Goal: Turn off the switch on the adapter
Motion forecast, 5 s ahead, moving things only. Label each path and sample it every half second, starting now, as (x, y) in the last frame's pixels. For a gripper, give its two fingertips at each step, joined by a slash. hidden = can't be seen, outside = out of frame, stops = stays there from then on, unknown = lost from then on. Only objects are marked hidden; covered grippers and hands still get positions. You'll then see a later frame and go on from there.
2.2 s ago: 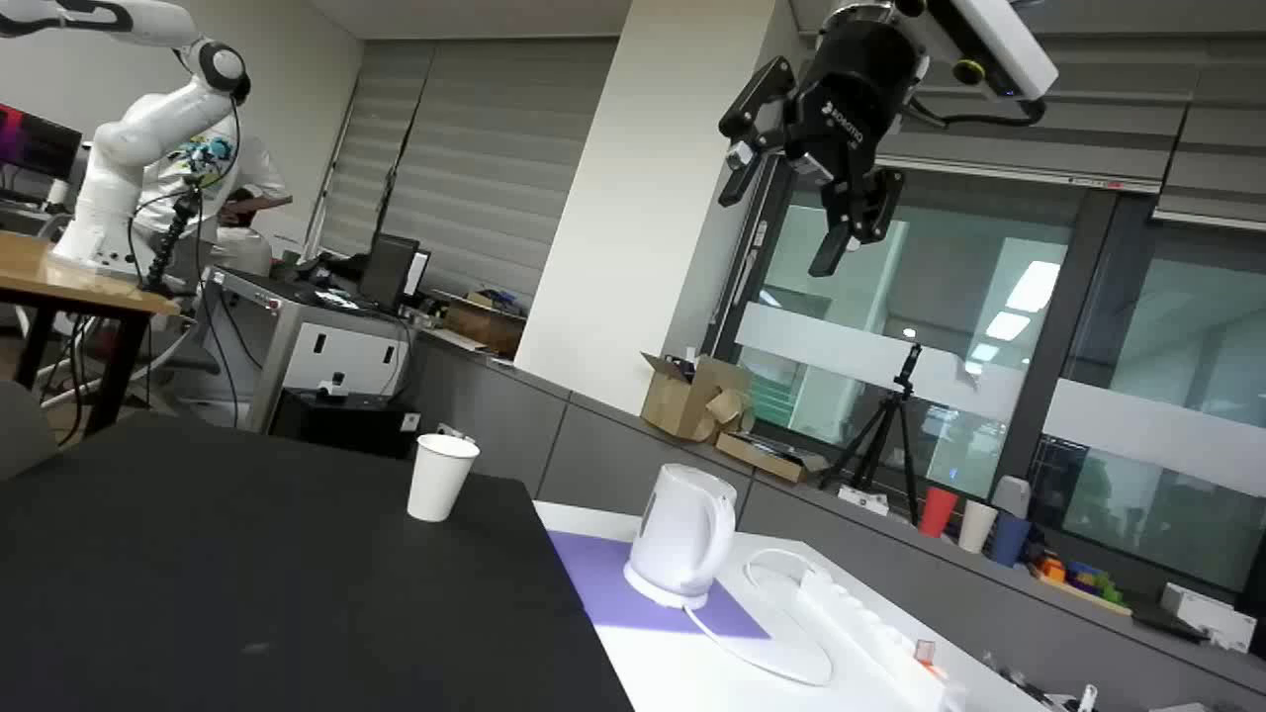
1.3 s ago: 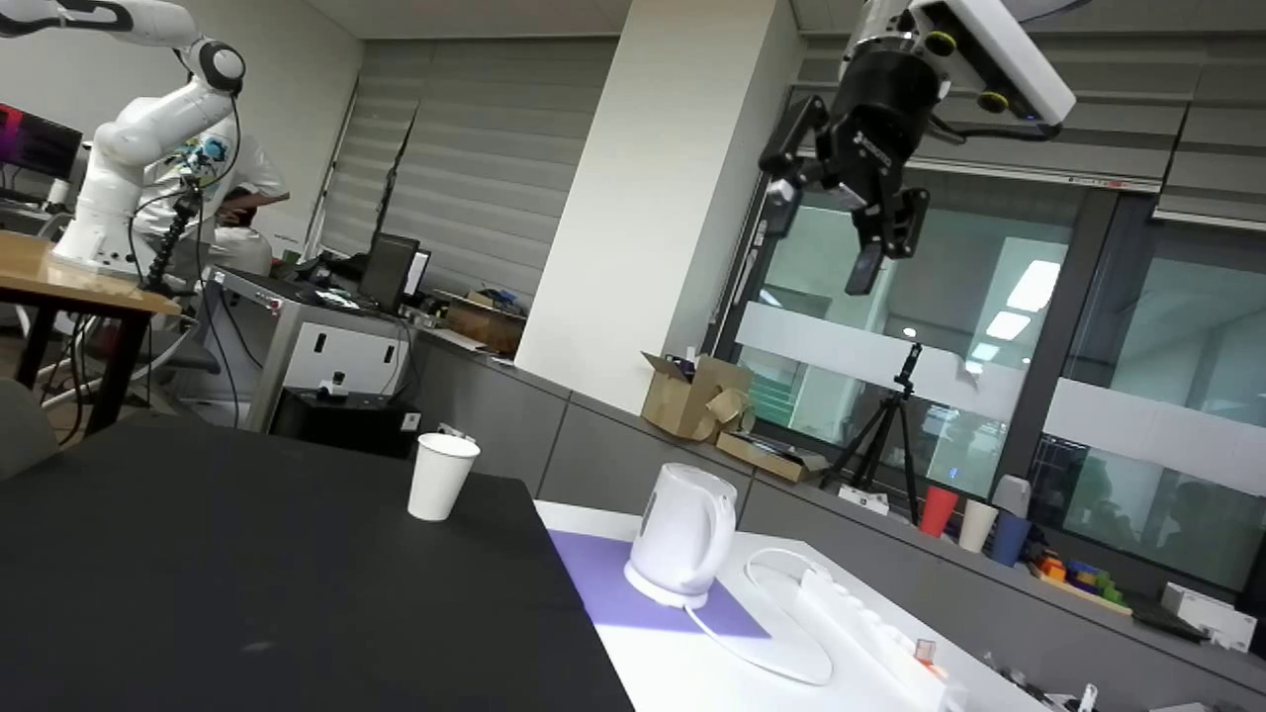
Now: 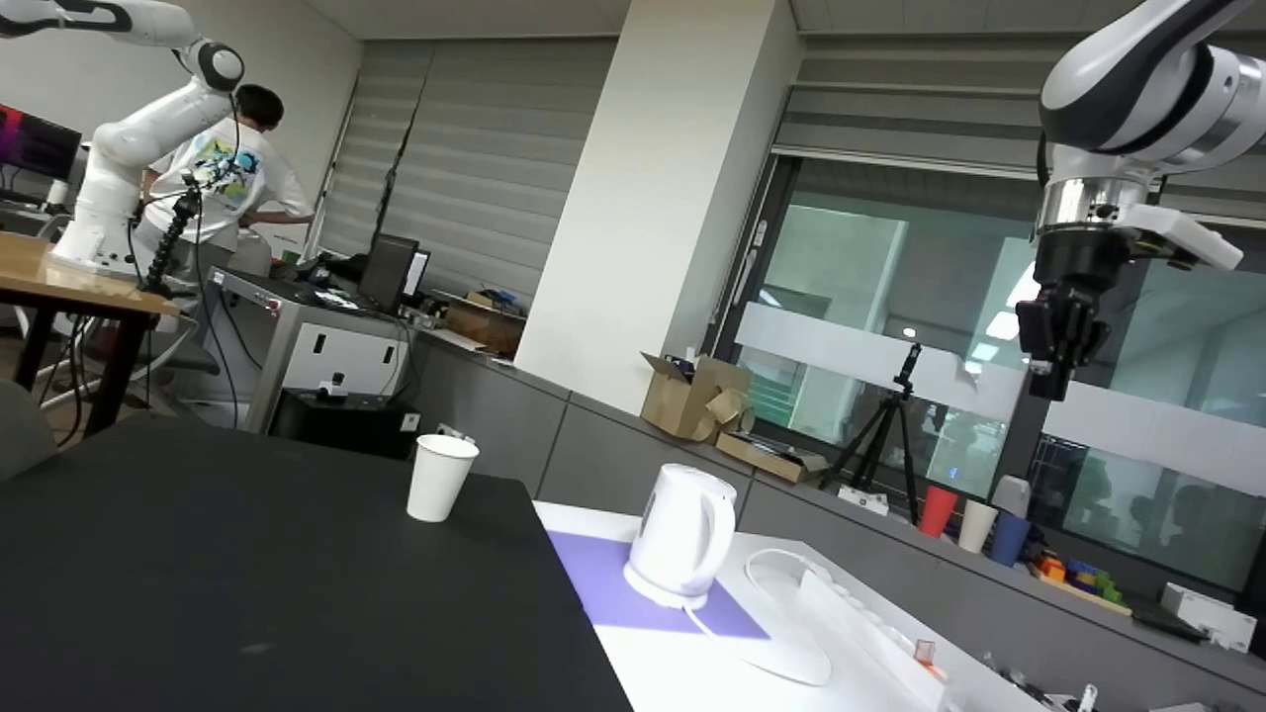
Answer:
gripper: (1050, 398)/(1041, 396) (1036, 401)/(1035, 400) (990, 485)/(990, 485) (1007, 573)/(1007, 573) (1005, 608)/(1004, 608) (1002, 611)/(1002, 611) (989, 612)/(989, 612) (968, 624)/(968, 624) (966, 644)/(966, 644) (955, 658)/(955, 658) (941, 660)/(940, 660)

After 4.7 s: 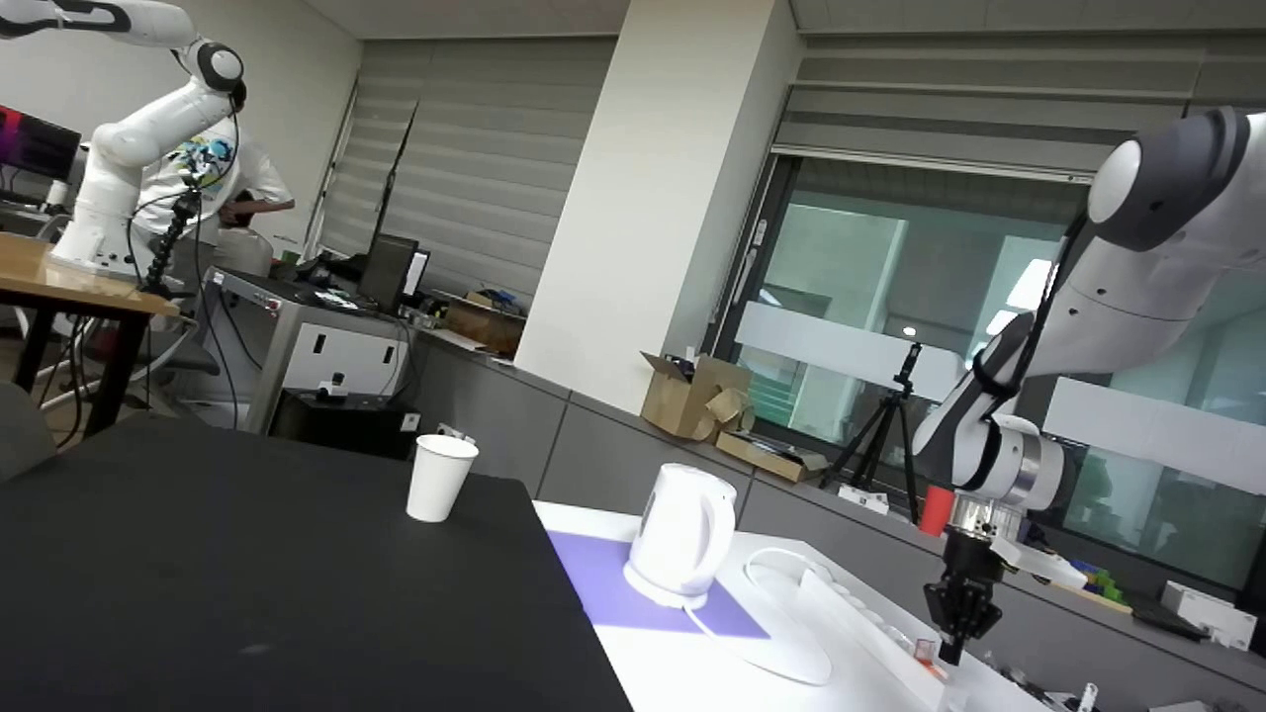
white power strip with orange switch: (878, 645) (878, 645) (878, 645) (875, 642) (871, 637) (868, 635) (868, 635) (865, 633) (858, 629) stops
gripper: (951, 661)/(951, 661) (935, 660)/(935, 660) (928, 662)/(928, 662) (930, 662)/(929, 662) (922, 650)/(922, 650) (922, 657)/(922, 657) (921, 658)/(921, 658) (920, 658)/(920, 658) (908, 650)/(908, 650) (889, 633)/(889, 633) (915, 565)/(915, 565)

